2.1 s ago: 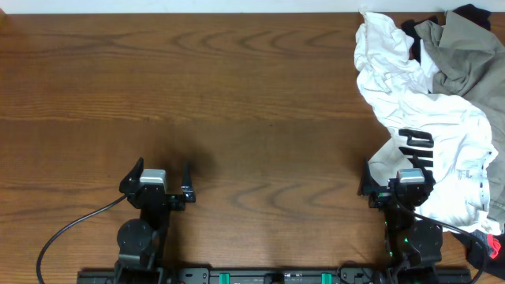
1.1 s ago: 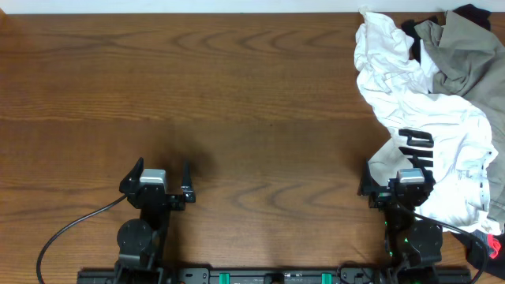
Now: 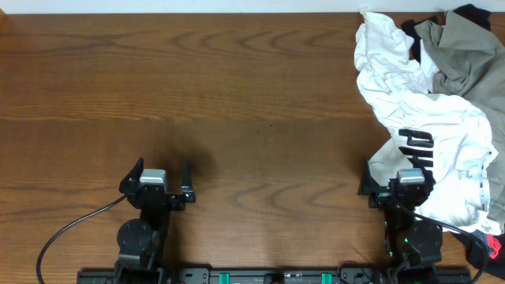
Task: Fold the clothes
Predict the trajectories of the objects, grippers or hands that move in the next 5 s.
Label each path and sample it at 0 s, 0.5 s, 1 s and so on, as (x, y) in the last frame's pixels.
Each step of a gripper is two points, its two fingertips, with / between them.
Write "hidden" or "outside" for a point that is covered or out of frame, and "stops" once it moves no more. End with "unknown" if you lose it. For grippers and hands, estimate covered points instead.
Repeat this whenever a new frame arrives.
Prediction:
white Puma T-shirt: (428, 129) (428, 129) (428, 129) (428, 129) (428, 129) (428, 129) (428, 129) (428, 129) (428, 129) (425, 127) (380, 104)
robot's left gripper: (143, 160)/(186, 162) (143, 160)/(185, 162) (152, 165)/(191, 165) (153, 175)/(193, 175) (153, 180)/(193, 179) stops
robot's right gripper: (365, 158)/(410, 156) (364, 158)/(409, 156) (367, 161)/(410, 161) (368, 165)/(413, 165) (412, 187)/(445, 220) (418, 201)/(439, 238) (429, 206)/(446, 242) (441, 209)/(456, 246) (446, 219)/(451, 227) (429, 188)/(429, 188) (342, 113)/(342, 113)

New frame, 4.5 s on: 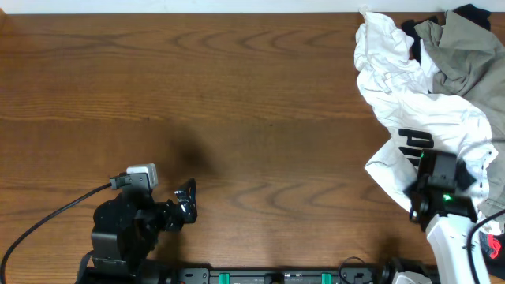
white Puma T-shirt: (428, 129) (383, 105) (348, 89) (334, 92) (312, 96) (304, 103) (296, 110) (290, 116) (287, 123) (283, 128) (282, 129)
robot's left gripper: (154, 182)/(193, 181) (154, 182)/(193, 181) (154, 182)/(193, 181) (154, 182)/(193, 180) (155, 182)/(194, 180) (155, 181)/(194, 180) (155, 181)/(194, 180) (155, 181)/(194, 180) (155, 182)/(194, 180) (168, 182)/(205, 185) (209, 186)/(242, 188)
robot's right gripper: (434, 196)/(434, 196) (347, 113)/(347, 113) (294, 122)/(294, 122) (271, 112)/(271, 112) (221, 109)/(231, 102) (292, 106)/(314, 102) (300, 146)/(321, 138) (300, 151)/(300, 151) (238, 162)/(245, 152) (303, 140)/(321, 132) (338, 130)/(358, 127)

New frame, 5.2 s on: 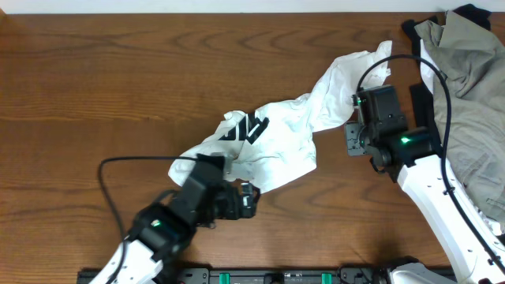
white Puma T-shirt: (282, 129) (282, 129) (282, 129) (282, 129) (282, 130) (276, 134) (252, 148) (250, 153) (251, 160) (254, 166) (256, 169)
robot's left gripper: (225, 190)/(259, 192) (240, 180)/(268, 173) (249, 177)/(266, 170) (259, 183)/(273, 178) (264, 180)/(264, 180) (235, 178)/(236, 177) (161, 185)/(162, 184) (164, 189)/(165, 189) stops
robot's right gripper: (350, 133)/(371, 131) (356, 138)/(376, 136) (356, 138)/(376, 137) (356, 138)/(376, 137) (356, 139)/(376, 138) (359, 136)/(378, 136) (347, 121)/(366, 121) (318, 97)/(336, 95) (315, 118)/(315, 118) (344, 141)/(368, 142) (360, 138)/(386, 142)

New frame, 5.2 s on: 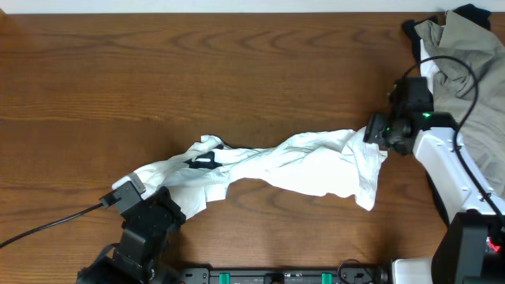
white Puma T-shirt: (256, 169) (256, 169) (256, 169) (275, 154) (263, 145) (282, 166) stops
robot's left gripper: (165, 189)/(166, 189) (165, 189)/(166, 189) (165, 189)/(166, 189) (162, 144)/(163, 144) (141, 148)/(142, 148) (158, 186)/(159, 185) stops
robot's right gripper: (369, 131)/(394, 138) (361, 120)/(385, 128) (365, 122)/(366, 122) (384, 50)/(384, 50) (417, 128)/(420, 128) (417, 147)/(429, 148) (391, 156)/(406, 159) (386, 162)/(400, 166) (384, 167)/(399, 172) (381, 171)/(393, 175) (385, 169)/(394, 172)

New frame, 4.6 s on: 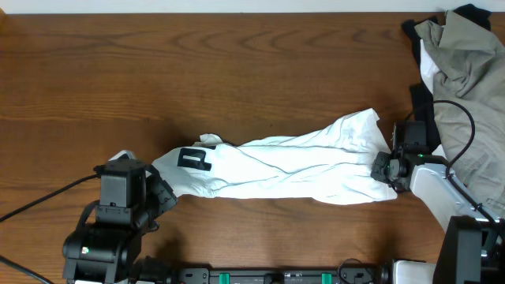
white Puma T-shirt: (282, 166) (282, 166) (282, 166) (282, 166) (282, 166) (283, 165) (283, 164) (284, 163) (284, 162) (284, 158) (283, 142)
robot's left gripper: (160, 185)/(160, 185) (160, 185)/(160, 185) (160, 185)/(160, 185) (160, 185)/(160, 185) (160, 185)/(160, 185) (160, 185)/(160, 185) (160, 183)/(160, 183) (160, 173)/(160, 173) (160, 173)/(160, 173) (160, 171)/(160, 171) (125, 132)/(126, 131)
robot's right gripper: (382, 171)/(392, 174) (387, 166)/(395, 169) (388, 170)/(400, 175) (388, 170)/(399, 175) (387, 169)/(398, 173) (386, 169)/(395, 172) (390, 168)/(390, 168) (400, 146)/(401, 146) (397, 159)/(400, 161) (398, 157)/(398, 157) (431, 99)/(431, 99)

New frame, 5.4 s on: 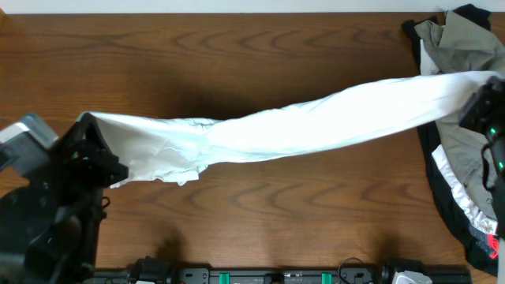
white Puma T-shirt: (281, 129) (288, 142) (287, 119) (278, 41) (276, 69) (282, 126) (281, 122) stops
robot's left gripper: (88, 116)/(89, 116) (63, 118)/(64, 117) (144, 37)/(145, 37) outside (156, 88)/(157, 88) (174, 161)/(175, 161) (176, 167)/(177, 167) (157, 137)/(158, 137) (157, 140)/(158, 140) (167, 161)/(167, 160) (161, 163)/(161, 163)
robot's right gripper: (495, 80)/(495, 80) outside (456, 47)/(456, 47) outside (454, 79)/(454, 79) (423, 148)/(423, 148) (422, 143)/(422, 143) (414, 142)/(414, 142) (420, 145)/(420, 145) (417, 149)/(417, 149) (435, 161)/(435, 161)

